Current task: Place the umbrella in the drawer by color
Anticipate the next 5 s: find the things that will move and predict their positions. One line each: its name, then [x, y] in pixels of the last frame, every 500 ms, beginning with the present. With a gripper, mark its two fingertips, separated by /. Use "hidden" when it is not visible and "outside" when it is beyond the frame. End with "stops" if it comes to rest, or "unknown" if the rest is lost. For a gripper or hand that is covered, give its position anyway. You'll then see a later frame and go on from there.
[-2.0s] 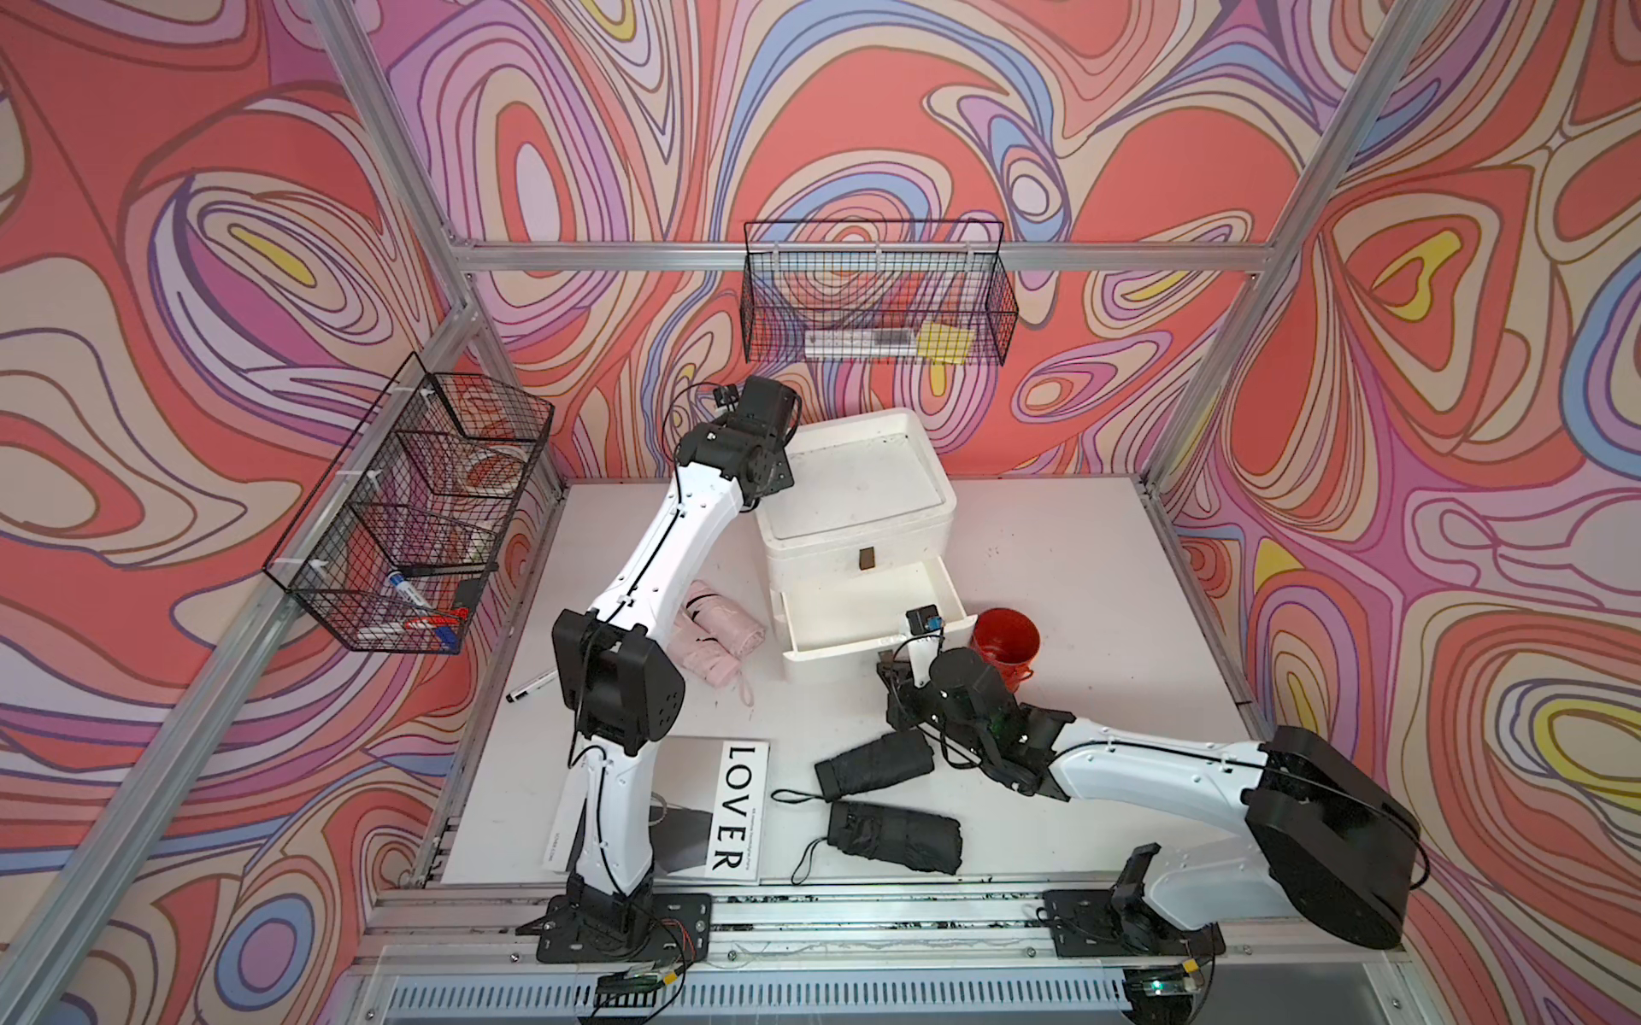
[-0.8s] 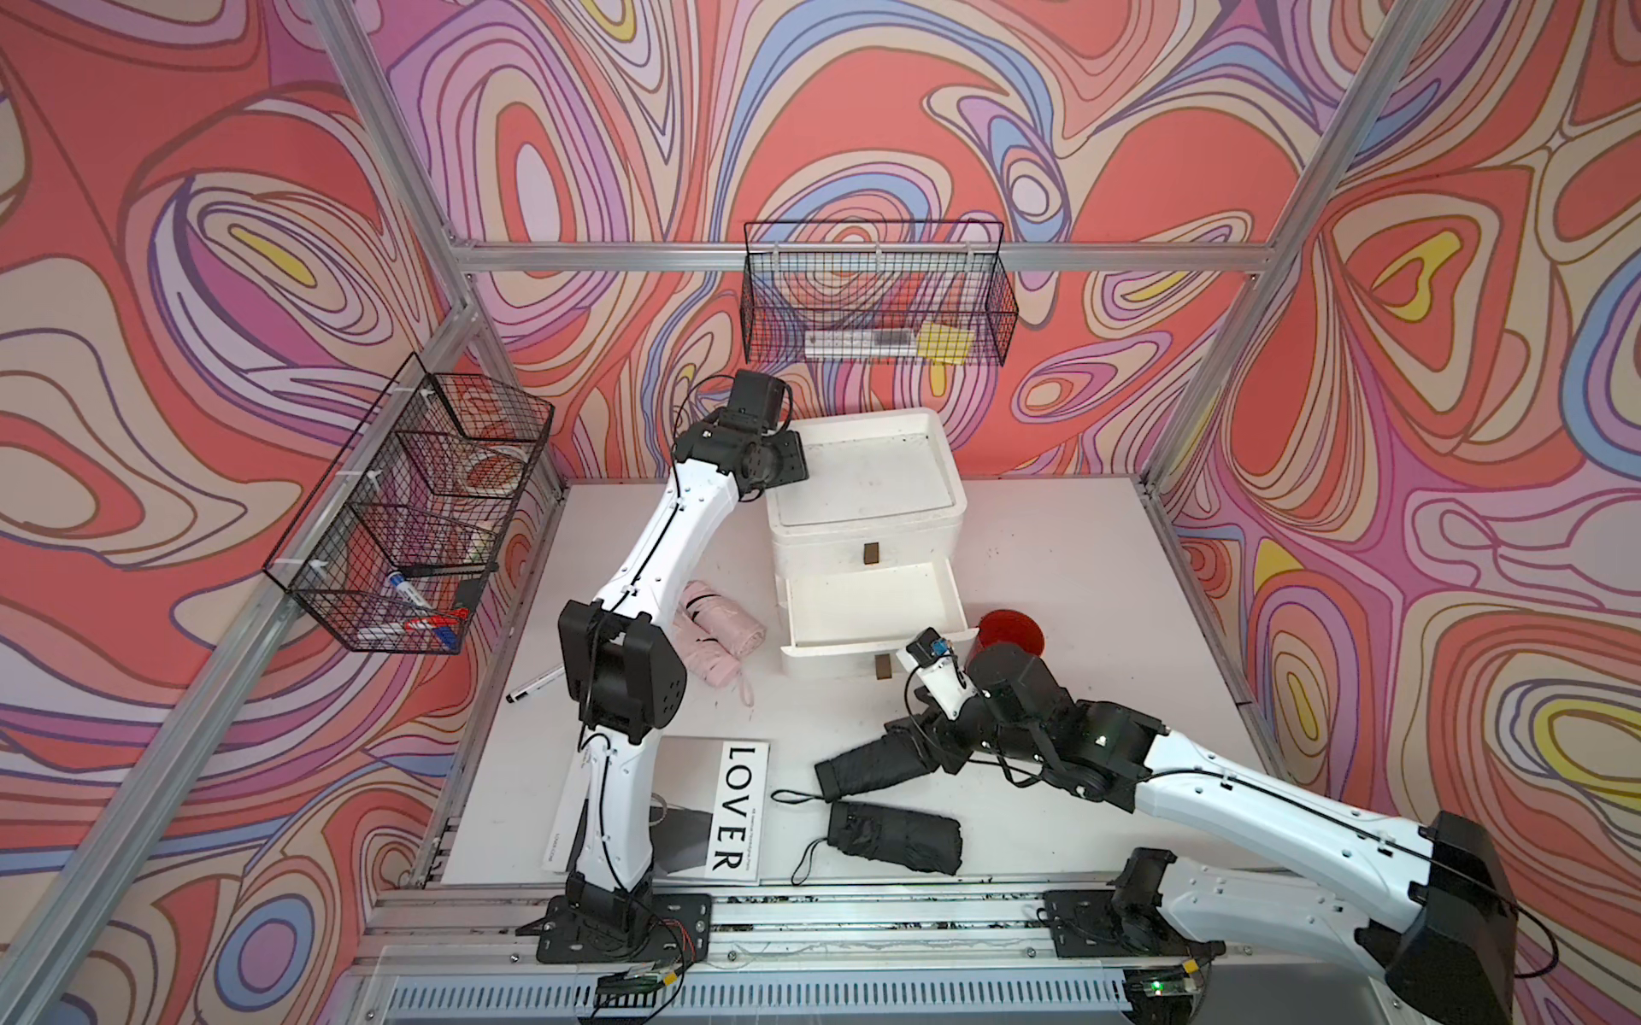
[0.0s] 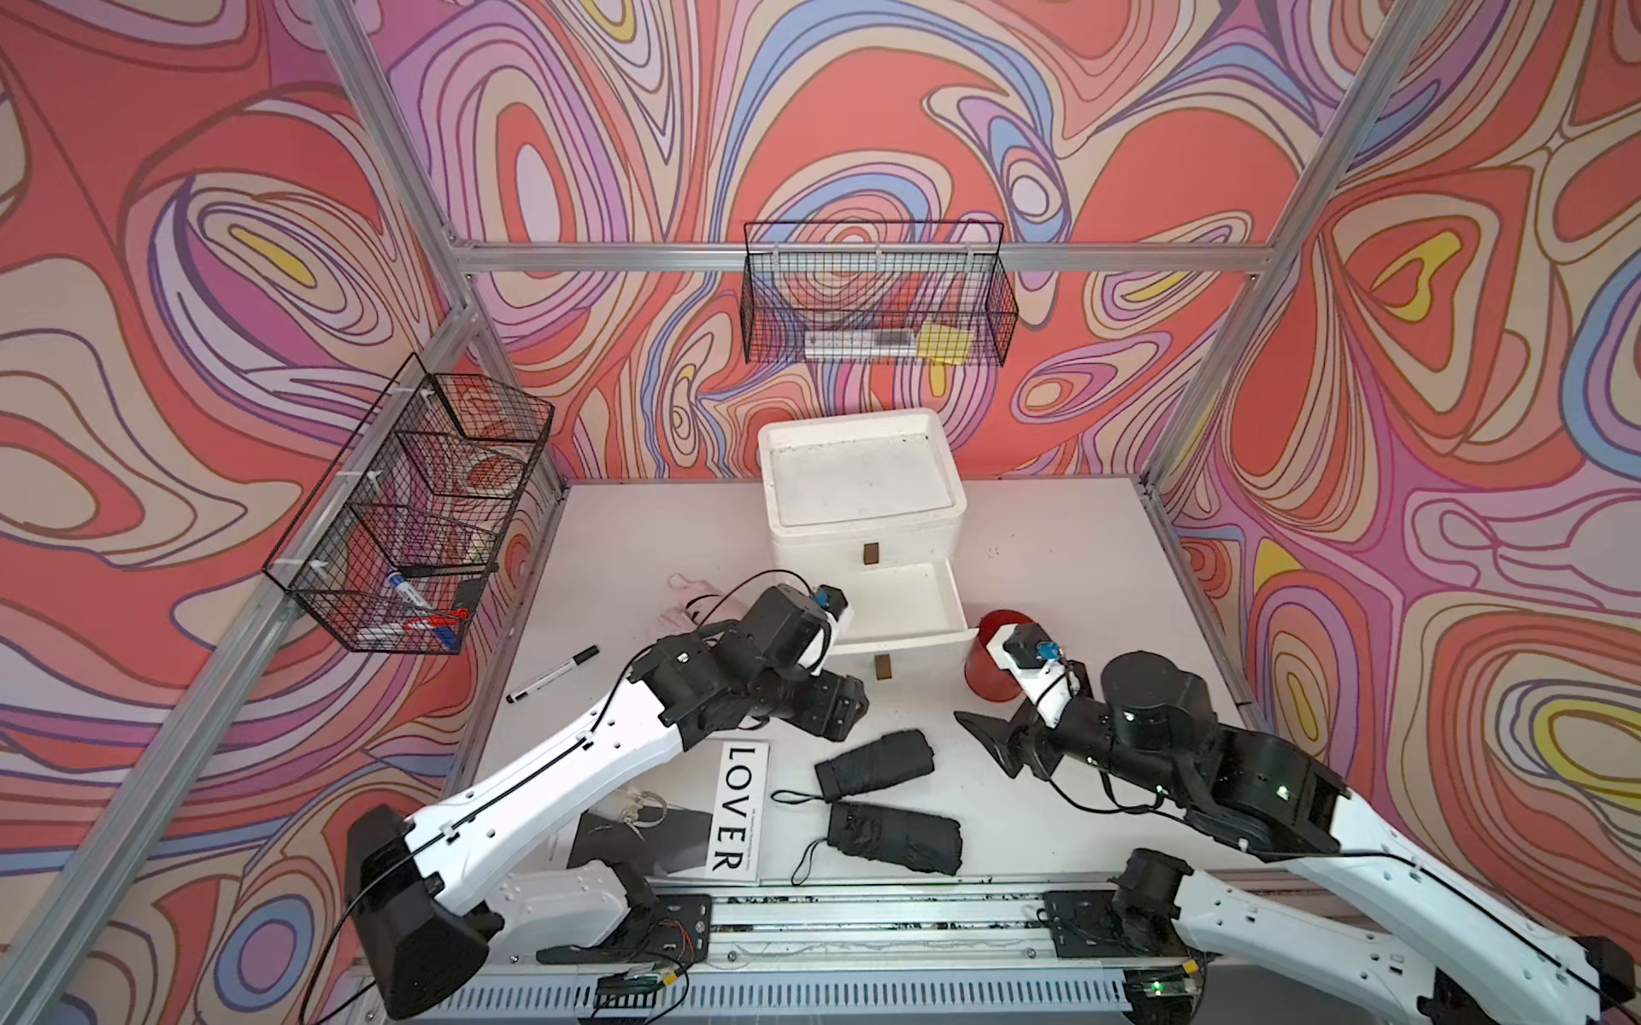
black folded umbrella: [895, 835] [895, 835] [896, 834] [900, 822] [898, 773] [887, 656] [883, 662] [887, 655] [893, 622] [882, 599] [860, 607]
black folded umbrella: [874, 764] [874, 764] [874, 764] [873, 758] [866, 736] [851, 702] stops
robot's left gripper: [815, 685]/[864, 707] [858, 803]/[892, 844] [859, 810]/[892, 851] [878, 817]/[887, 827] [868, 766]/[872, 770] [859, 668]/[864, 671] [858, 673]/[862, 678] [857, 668]/[861, 672] [729, 632]/[800, 654] [693, 639]/[770, 643] [711, 634]/[787, 641]
robot's right gripper: [957, 714]/[996, 662] [1082, 718]/[1142, 659] [1031, 716]/[1089, 655] [1039, 708]/[1100, 645] [1012, 694]/[1072, 633] [935, 693]/[988, 638] [897, 659]/[947, 609] [883, 658]/[893, 645] [904, 599]/[918, 590] [868, 590]/[880, 586] [867, 575]/[909, 567]

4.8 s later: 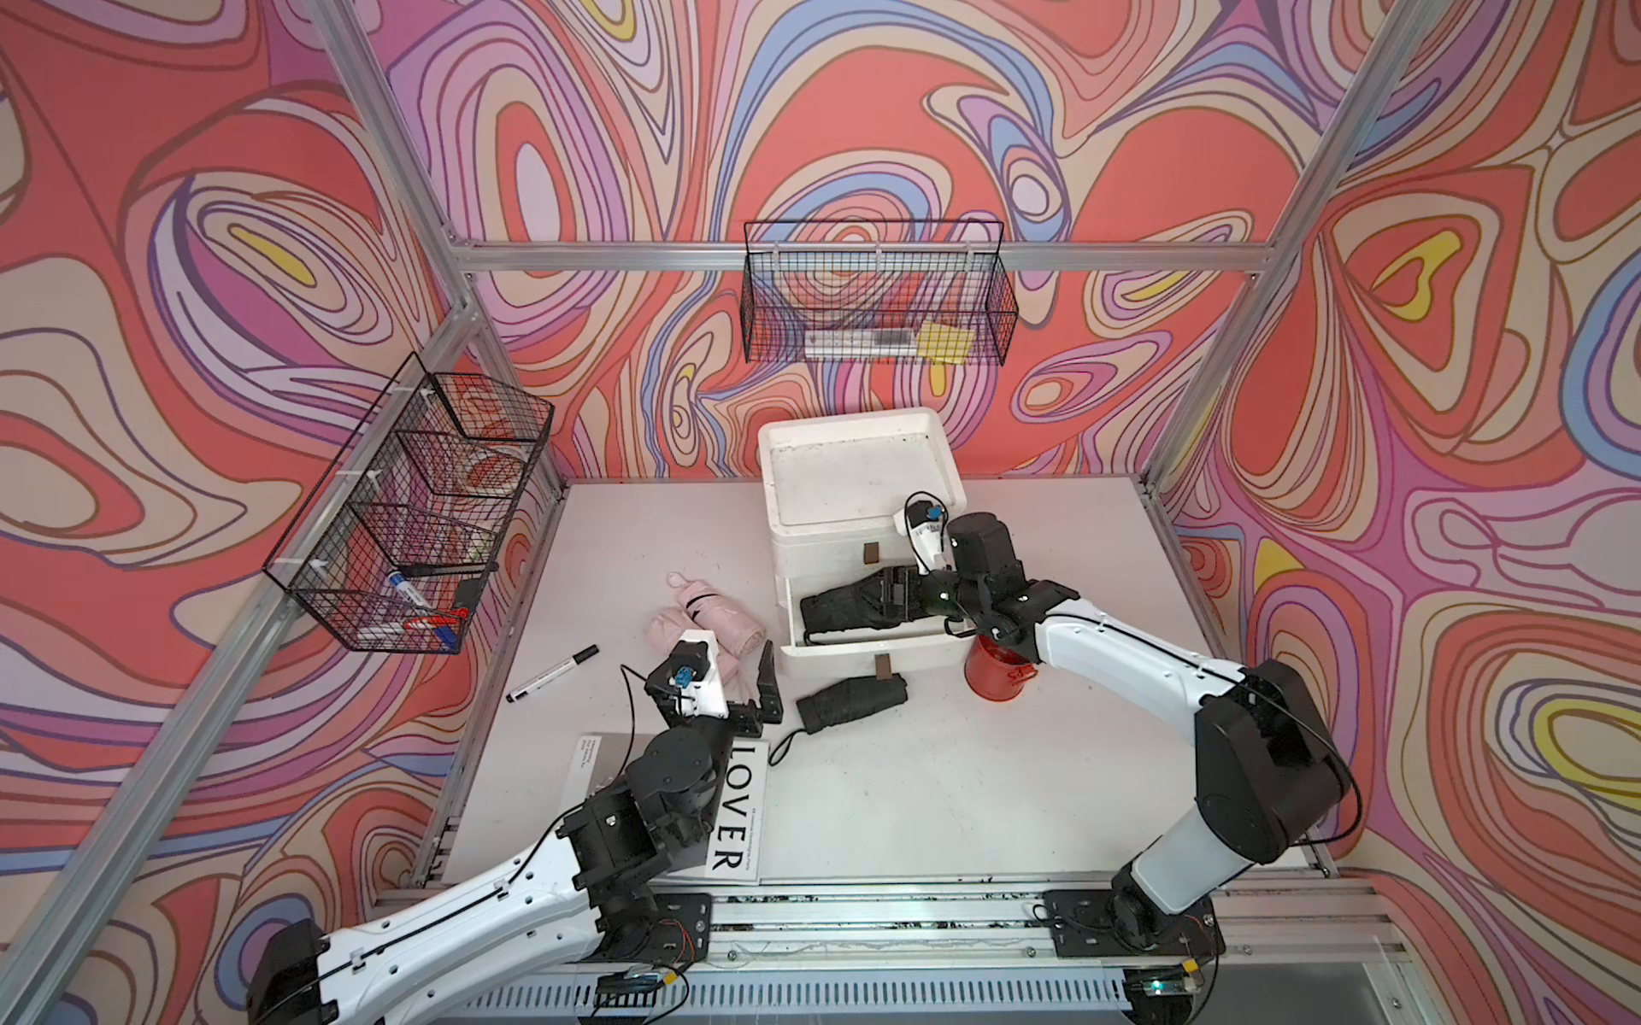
black folded umbrella: [851, 702] [851, 702] [851, 702] [851, 702] [856, 707] [856, 699] [864, 698] [865, 697] [878, 715] [900, 742] [907, 752]
robot's left gripper: [694, 639]/[771, 644] [767, 621]/[840, 642] [815, 695]/[870, 735] [843, 681]/[897, 716] [880, 720]/[933, 762] [857, 713]/[909, 762] [823, 685]/[864, 734] [850, 696]/[853, 699] [889, 711]/[896, 718] [894, 748]/[899, 756] [899, 761]/[903, 771]
robot's right gripper: [854, 588]/[884, 584] [934, 550]/[989, 534] [982, 595]/[1041, 572] [987, 597]/[1047, 572] [991, 598]/[1051, 572] [1006, 604]/[1066, 576] [1007, 606]/[1067, 578] [1011, 607]/[1071, 579] [989, 622]/[1044, 584] [978, 728]/[979, 651] [947, 745]/[930, 679]

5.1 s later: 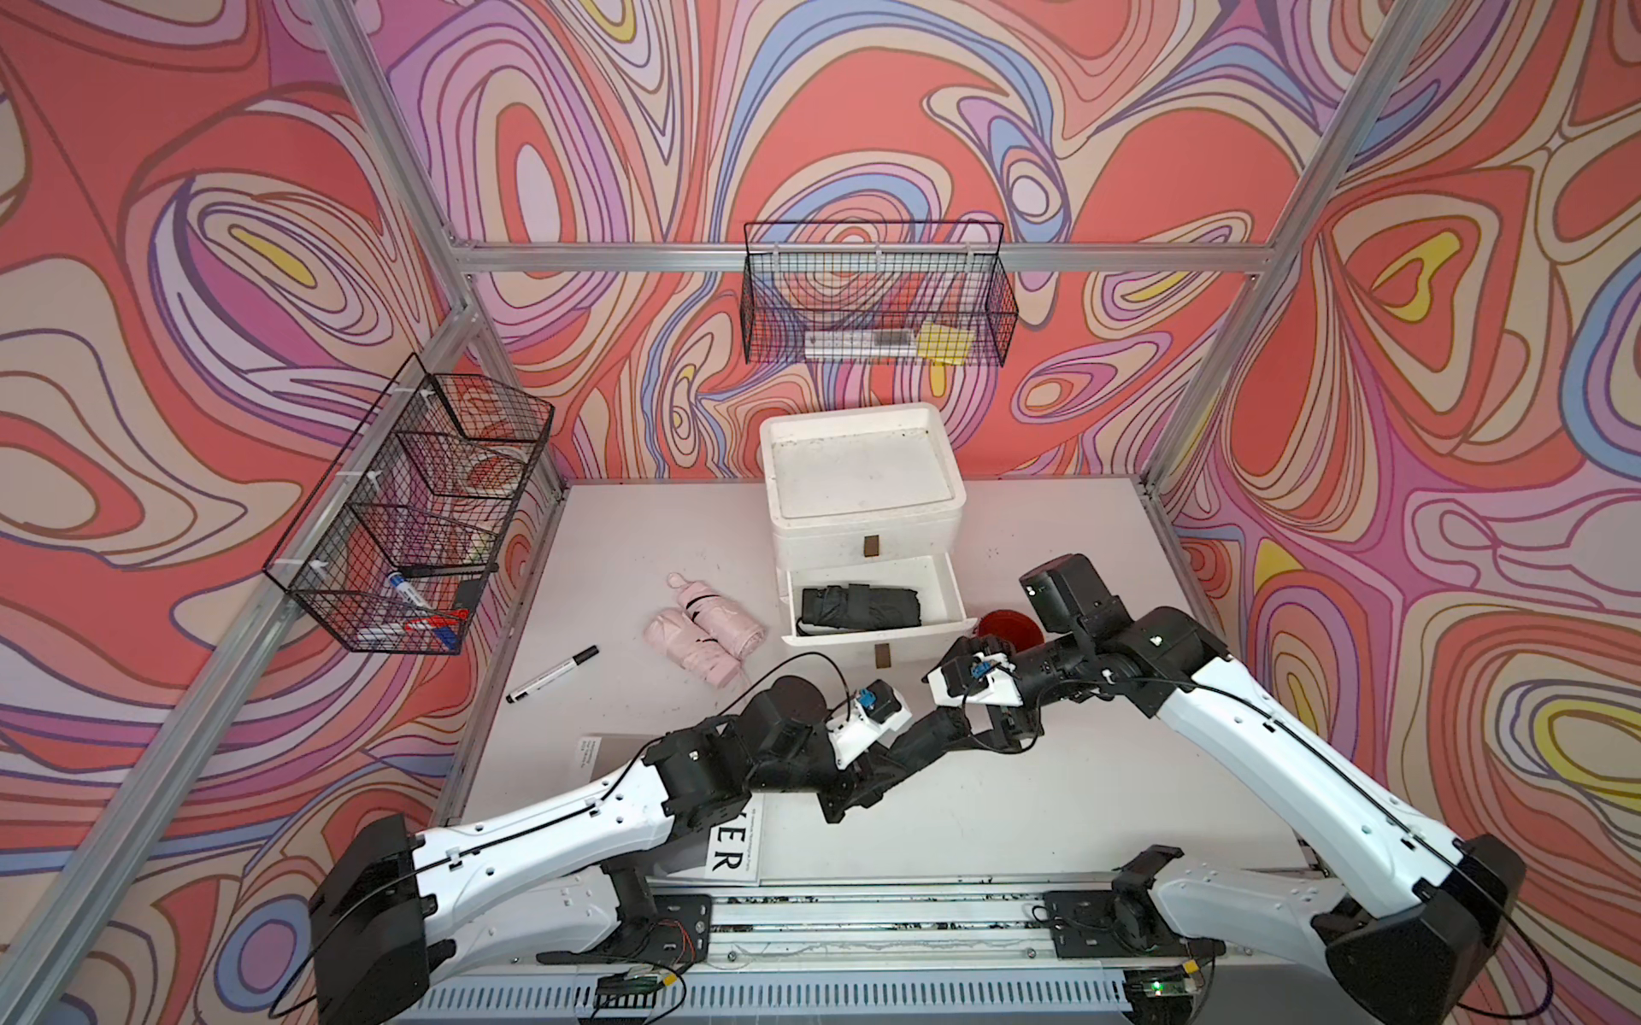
black folded umbrella: [908, 753] [906, 749] [905, 727] [906, 617] [928, 582] [910, 587] [901, 587] [869, 588] [851, 582] stops
robot's left gripper: [897, 761]/[901, 770] [893, 752]/[898, 762] [884, 746]/[889, 756] [757, 662]/[816, 692] [715, 660]/[783, 676] [713, 660]/[780, 676] [718, 661]/[786, 678] [719, 661]/[786, 678] [717, 660]/[784, 677] [716, 659]/[787, 676] [746, 627]/[818, 643]
robot's right gripper: [945, 748]/[926, 683] [934, 753]/[916, 704] [925, 739]/[918, 722] [928, 609]/[938, 590] [933, 587]/[946, 572] [913, 584]/[926, 569] [908, 588]/[920, 574] [866, 595]/[875, 581] [862, 574]/[907, 532] [899, 555]/[956, 522] [964, 597]/[1028, 583]

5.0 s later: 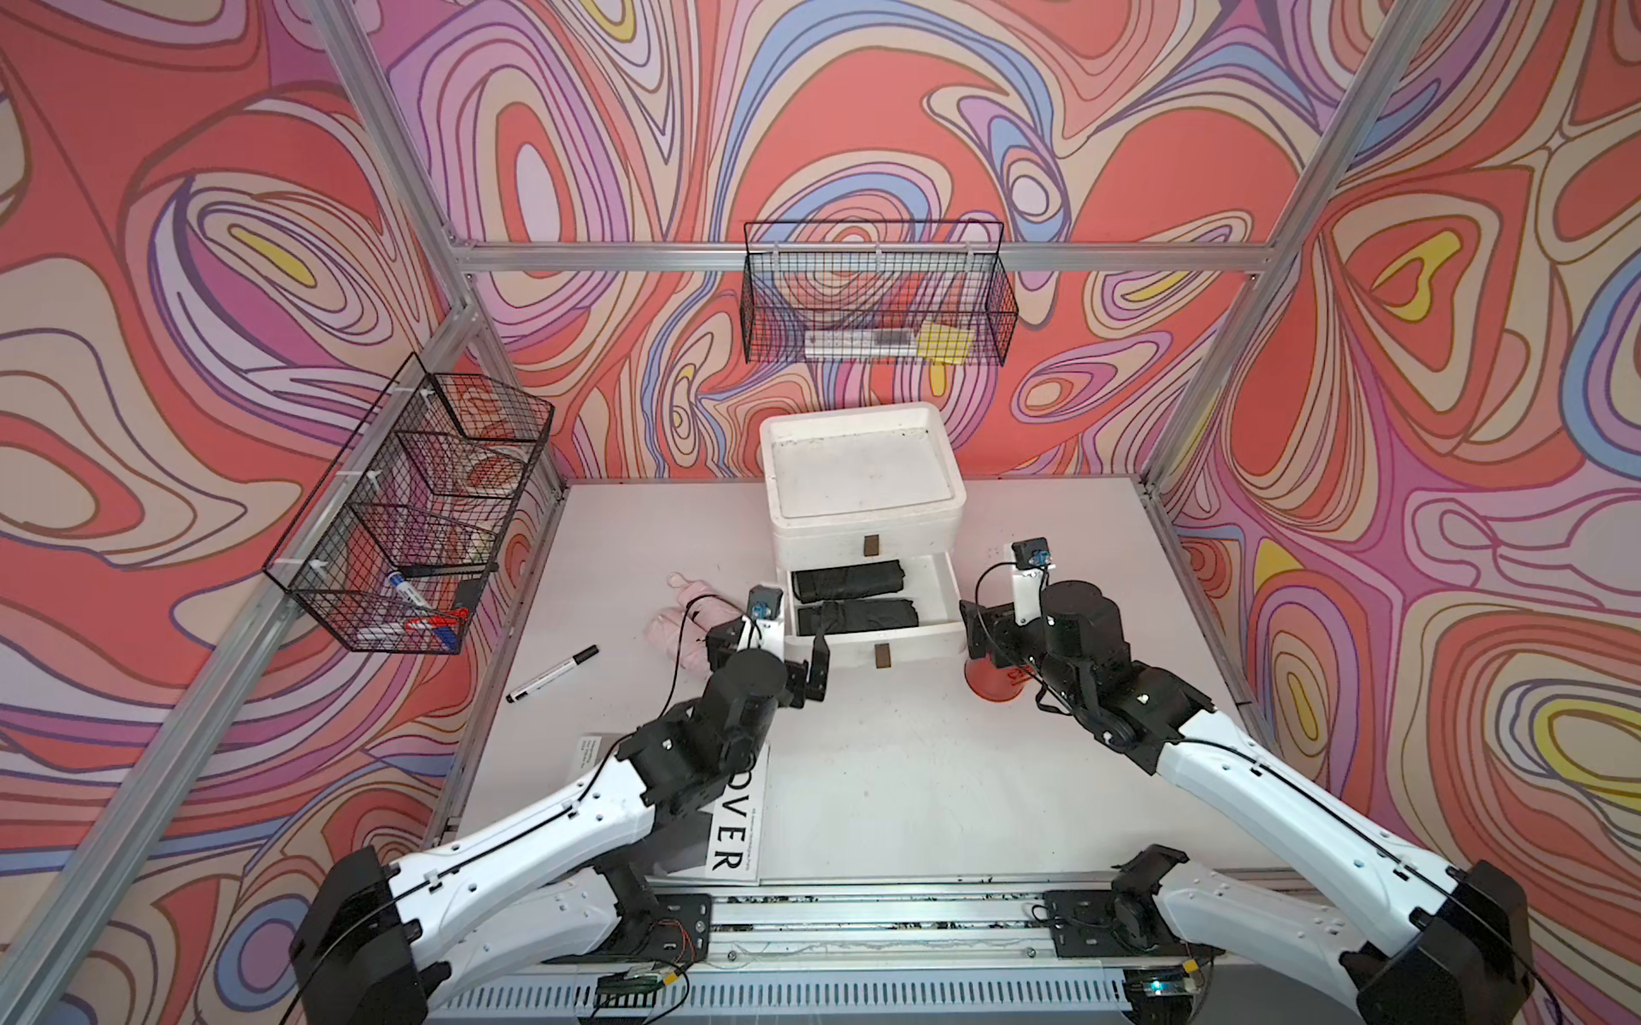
white drawer cabinet: [864, 512] [864, 512] [864, 514] [863, 521] [862, 533] [862, 539] stops
white drawer with brown tab: hidden hidden hidden hidden [859, 607] [859, 611] [859, 612] [859, 612] [862, 625] [867, 650] [870, 664]
robot's left gripper: [750, 617]/[822, 632] [736, 474]/[805, 469] [758, 456]/[775, 454] [763, 469]/[775, 467] [754, 487]/[766, 484] stops
robot's right gripper: [962, 605]/[1024, 590] [917, 671]/[961, 651] [885, 664]/[923, 655] [851, 643]/[890, 635] [810, 624]/[849, 608] [827, 639]/[861, 627] [845, 652]/[875, 646] [854, 646]/[872, 642] [866, 645]/[868, 644] [868, 698]/[870, 698] [874, 731]/[875, 730]

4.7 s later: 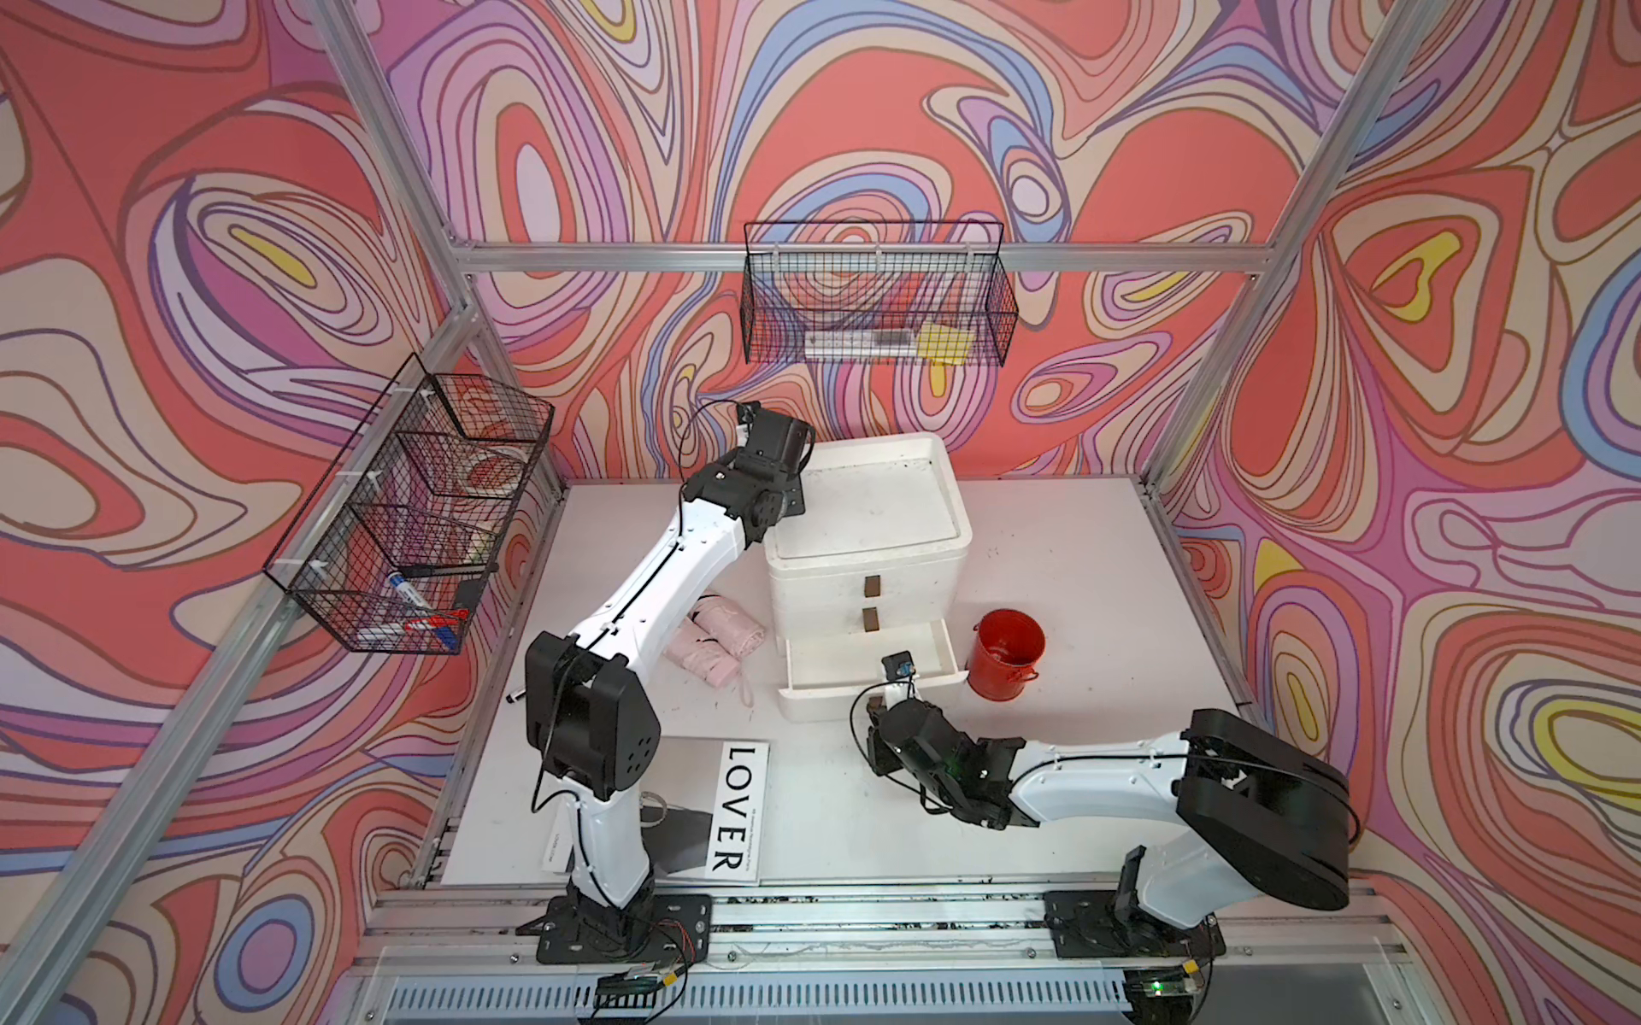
pink folded umbrella: [721, 615] [721, 615] [721, 615] [721, 615] [721, 615] [722, 616] [722, 620] [717, 631] [727, 617] [774, 577] [817, 581]
robot's left gripper: [761, 491]/[773, 489] [761, 491]/[774, 489] [766, 490]/[778, 488] [755, 508]/[795, 500] [651, 593]/[699, 568] [695, 607]/[729, 582] [689, 625]/[714, 605] [697, 615]/[702, 610] [686, 586]/[697, 577] [746, 548]/[759, 547] [804, 564]/[815, 568]
robot's right gripper: [871, 713]/[872, 712] [880, 733]/[882, 733] [884, 728]/[909, 717] [920, 663]/[956, 645] [906, 686]/[940, 663] [901, 688]/[935, 664] [896, 692]/[929, 668] [892, 692]/[925, 668] [884, 688]/[917, 663] [810, 660]/[855, 616] [796, 652]/[840, 609]

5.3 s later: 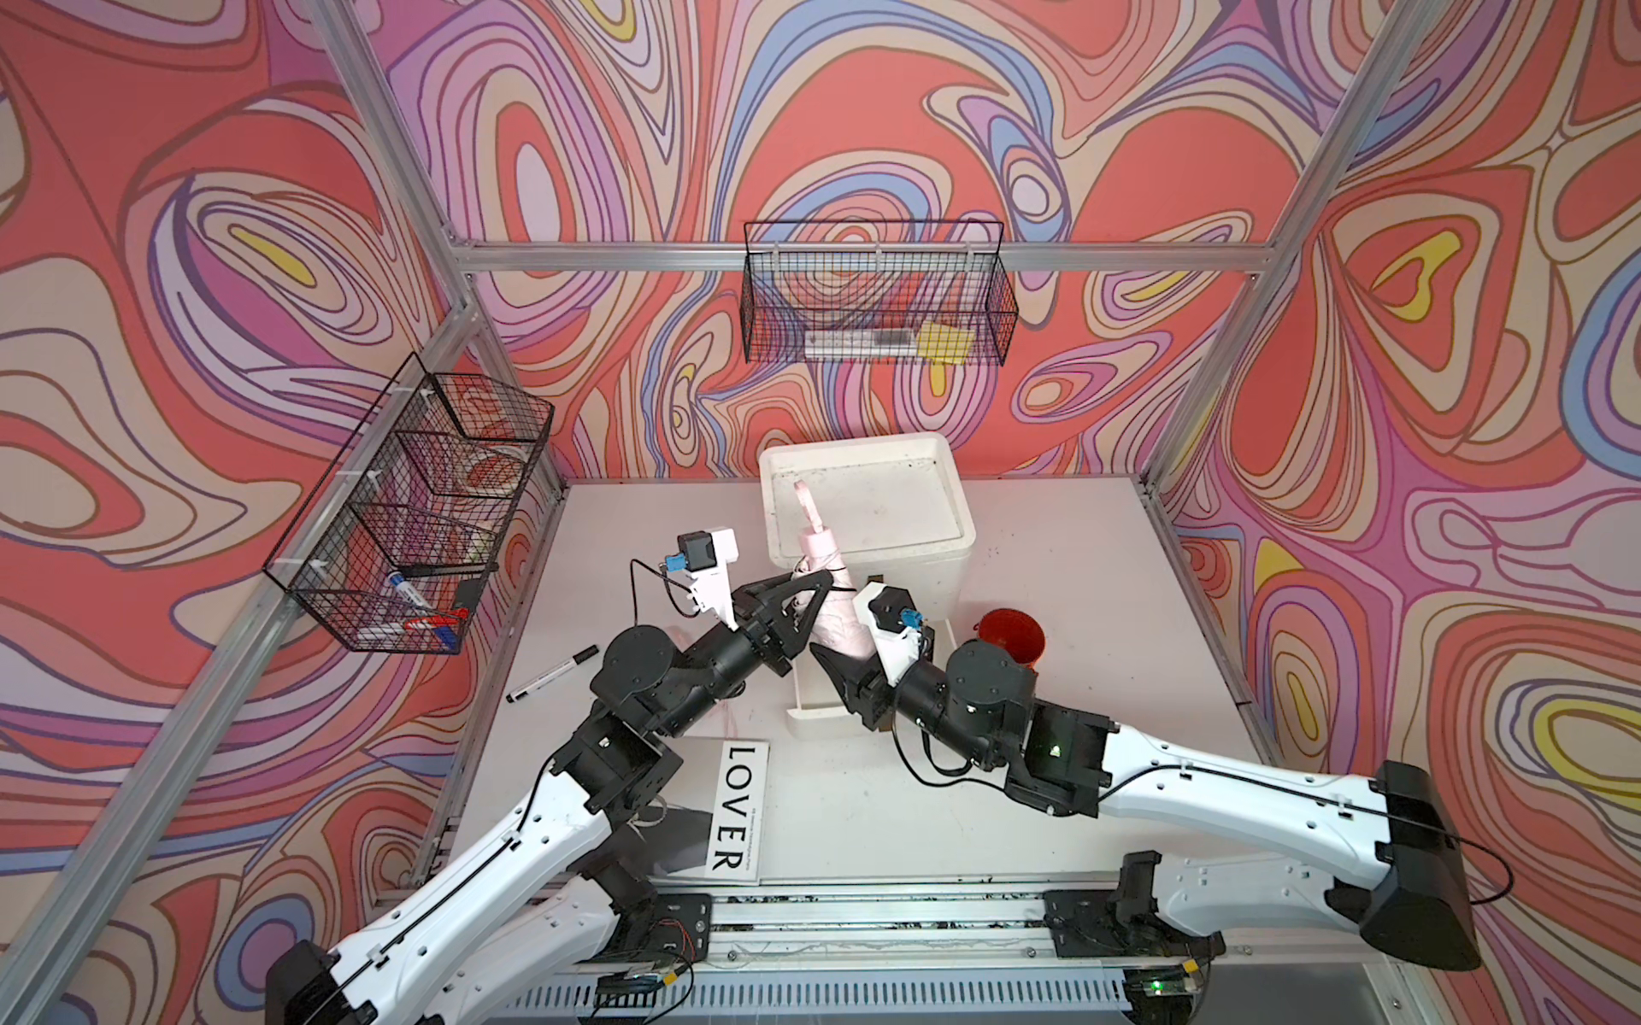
pink folded umbrella: [833, 587] [836, 612] [844, 656] stops
pink folded umbrella: [685, 679] [685, 679] [685, 679] [685, 679] [685, 679] [685, 679] [685, 679] [692, 676] [714, 665] [779, 610] [862, 653]
robot's left gripper: [818, 573]/[829, 577] [766, 586]/[800, 589] [660, 641]/[712, 620] [661, 641]/[713, 620] [664, 643]/[717, 621] [656, 645]/[714, 621] [644, 680]/[692, 647] [684, 680]/[705, 667] [699, 672]/[723, 659] [785, 599]/[809, 609] [875, 664]/[893, 693]
robot's right gripper: [811, 647]/[843, 617] [855, 662]/[871, 640] [906, 690]/[910, 667] [902, 685]/[899, 645] [908, 656]/[912, 599] [901, 631]/[945, 580] [889, 680]/[933, 632] [886, 668]/[934, 622] [889, 662]/[939, 619] [883, 637]/[936, 591] [875, 678]/[917, 632]

